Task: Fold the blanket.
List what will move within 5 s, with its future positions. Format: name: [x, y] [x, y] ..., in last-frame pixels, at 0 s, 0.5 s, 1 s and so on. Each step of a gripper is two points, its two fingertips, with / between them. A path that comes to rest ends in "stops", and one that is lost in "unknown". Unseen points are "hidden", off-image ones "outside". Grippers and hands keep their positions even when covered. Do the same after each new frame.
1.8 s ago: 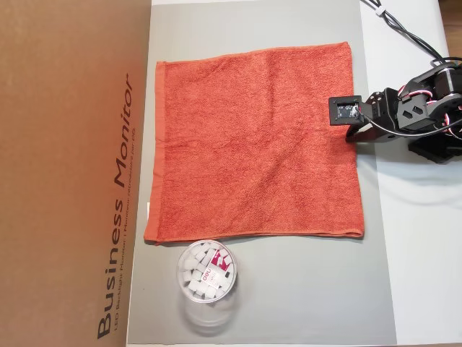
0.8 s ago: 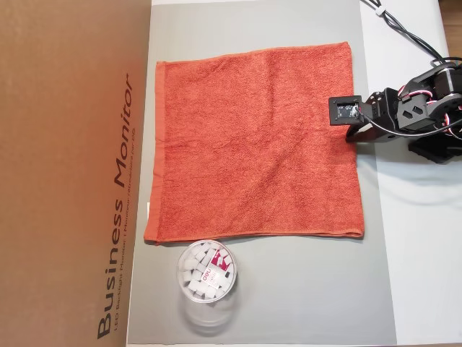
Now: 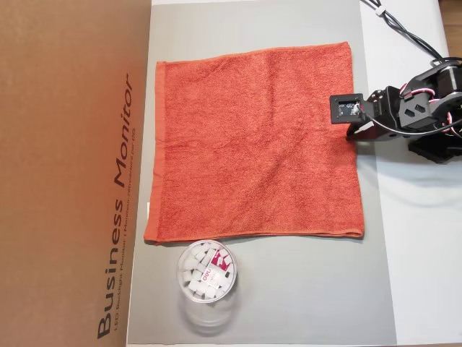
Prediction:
gripper: [347, 137]/[347, 137] [346, 127]/[346, 127] [344, 97]/[344, 97] [353, 62]/[353, 62] [358, 50]/[359, 50] [352, 30]/[366, 28] [345, 38]/[359, 36] [339, 51]/[352, 49] [333, 59]/[346, 56] [334, 63]/[338, 62] [335, 63]/[335, 63]

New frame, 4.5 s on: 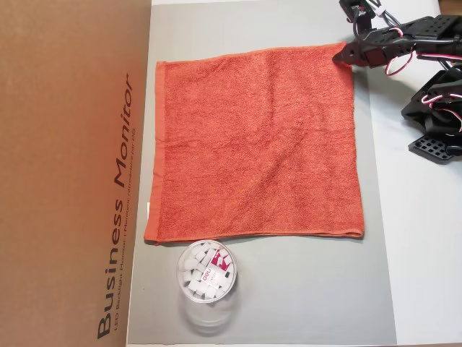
orange towel: [257, 144] [257, 144] [259, 141] [260, 139] [259, 136] [254, 139] [249, 143] [244, 148] [238, 154] [235, 159] [236, 158]
gripper: [334, 63]/[338, 62] [335, 63]/[335, 63] [333, 41]/[333, 41] [337, 24]/[337, 24] [324, 6]/[324, 6] [297, 3]/[297, 3] [268, 26]/[268, 26] [240, 60]/[240, 60] [211, 109]/[211, 109] [191, 157]/[191, 157] [190, 180]/[190, 180]

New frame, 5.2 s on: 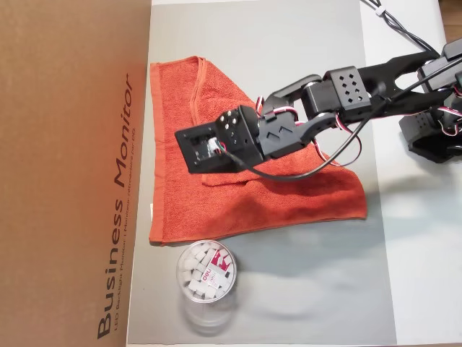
gripper: [187, 167]/[187, 167] [217, 147]/[217, 147] [248, 158]/[250, 148] [240, 171]/[243, 161] [231, 185]/[233, 176] [218, 190]/[220, 181] [216, 187]/[217, 178] [214, 180]/[216, 171] [216, 186]/[216, 177] [219, 191]/[218, 182] [217, 182]/[216, 173]

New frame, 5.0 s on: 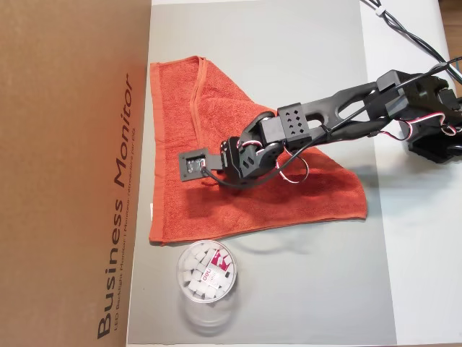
gripper: [217, 182]/[216, 173] [219, 178]/[219, 177] [226, 179]/[226, 178] [226, 170]/[226, 169] [190, 166]/[190, 166] [177, 202]/[177, 202] [190, 210]/[189, 206] [211, 218]/[210, 211] [216, 213]/[215, 207] [219, 207]/[218, 200] [218, 207]/[214, 188]

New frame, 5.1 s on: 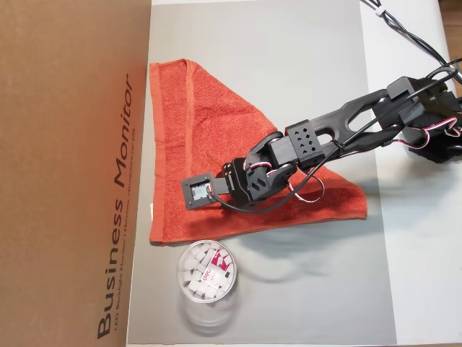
orange towel: [232, 163] [232, 163] [232, 162] [230, 163] [215, 173] stops
gripper: [218, 207]/[213, 188] [222, 206]/[213, 188] [225, 181]/[222, 175] [202, 182]/[202, 182] [178, 208]/[178, 208] [191, 240]/[191, 240] [200, 218]/[198, 213] [266, 185]/[268, 179] [316, 163]/[320, 154] [356, 169]/[357, 159] [351, 171]/[342, 165]

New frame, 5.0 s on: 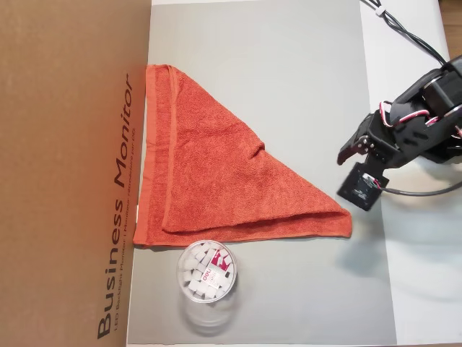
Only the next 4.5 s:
orange towel: [215, 173] [215, 173] [215, 173] [215, 173] [215, 173] [215, 173] [215, 173] [216, 173] [224, 171] [241, 167]
gripper: [349, 172]/[339, 167] [345, 177]/[336, 177] [359, 189]/[349, 190] [348, 202]/[340, 203] [349, 213]/[335, 216] [347, 213]/[331, 216] [342, 216]/[326, 219] [337, 220]/[337, 221] [356, 205]/[356, 205] [388, 194]/[388, 194]

